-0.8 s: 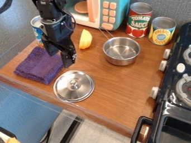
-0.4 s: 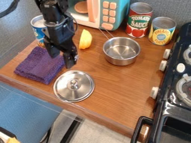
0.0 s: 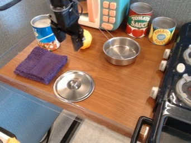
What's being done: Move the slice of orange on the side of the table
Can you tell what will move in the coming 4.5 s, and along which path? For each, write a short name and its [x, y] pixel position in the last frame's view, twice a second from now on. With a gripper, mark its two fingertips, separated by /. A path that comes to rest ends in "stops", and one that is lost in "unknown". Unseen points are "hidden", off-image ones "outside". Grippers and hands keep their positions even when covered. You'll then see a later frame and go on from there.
orange slice: [85, 39] [85, 39] [85, 39] [85, 39] [86, 41] [90, 37] [96, 63] [106, 86] [110, 95] [115, 100]
black robot gripper: [61, 41]/[77, 50] [68, 37]/[84, 44] [75, 36]/[92, 43] [80, 38]/[97, 43] [81, 42]/[93, 46] [86, 38]/[99, 43] [93, 62]/[106, 71] [103, 83]/[116, 95] [106, 90]/[120, 104] [106, 85]/[124, 103]

